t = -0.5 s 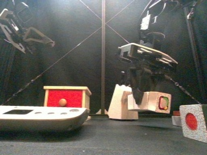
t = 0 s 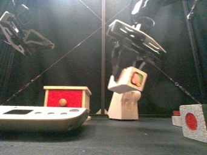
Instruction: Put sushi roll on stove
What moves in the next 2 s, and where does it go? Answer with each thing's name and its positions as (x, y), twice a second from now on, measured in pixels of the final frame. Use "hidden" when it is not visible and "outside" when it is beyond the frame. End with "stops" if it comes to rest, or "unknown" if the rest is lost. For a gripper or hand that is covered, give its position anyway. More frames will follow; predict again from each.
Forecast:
toy sushi roll block: (128, 81) (95, 81) (71, 86) (73, 89) (71, 96)
robot's left gripper: (43, 42) (40, 45) (40, 45) stops
robot's right gripper: (129, 75) (98, 68) (80, 74) (81, 80) (83, 80)

